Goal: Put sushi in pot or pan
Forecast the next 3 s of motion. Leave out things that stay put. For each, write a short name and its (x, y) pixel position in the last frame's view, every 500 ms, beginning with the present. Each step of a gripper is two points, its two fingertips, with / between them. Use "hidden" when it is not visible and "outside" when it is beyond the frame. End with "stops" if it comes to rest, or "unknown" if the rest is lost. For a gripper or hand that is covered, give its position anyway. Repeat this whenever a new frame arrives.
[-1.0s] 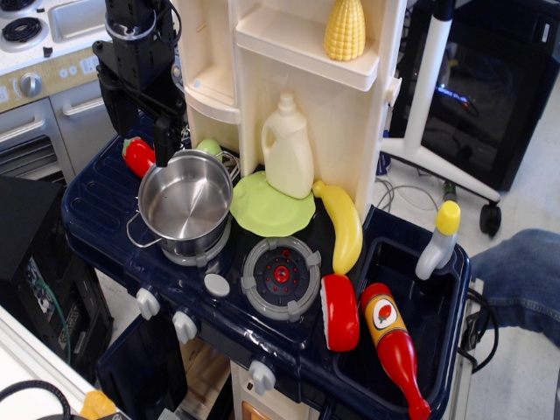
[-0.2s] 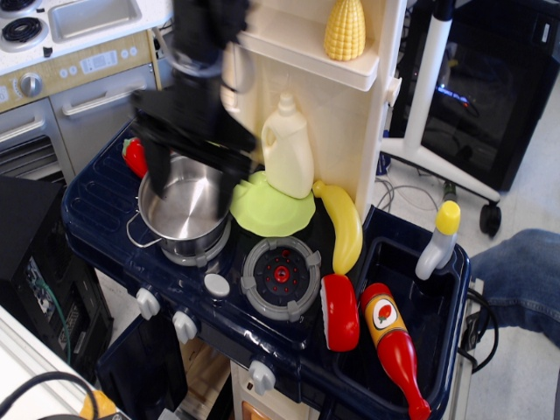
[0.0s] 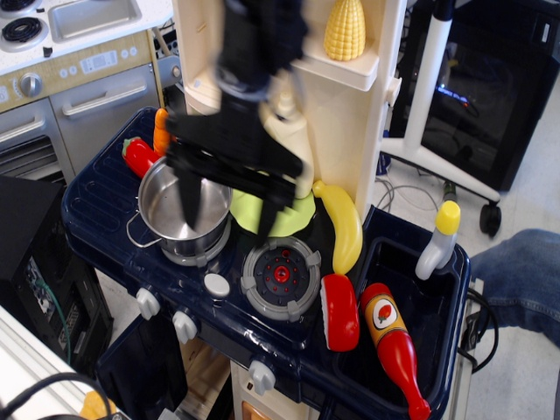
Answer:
red and white sushi: (339, 312) (339, 312) (339, 312) (339, 312) (333, 316) (270, 245) (207, 173)
black robot gripper: (191, 228)/(262, 241) (286, 268)/(351, 287) (319, 286)/(379, 303) (311, 310)/(371, 320) (311, 320)/(358, 327) (248, 249)/(290, 262) (186, 178)/(223, 198)

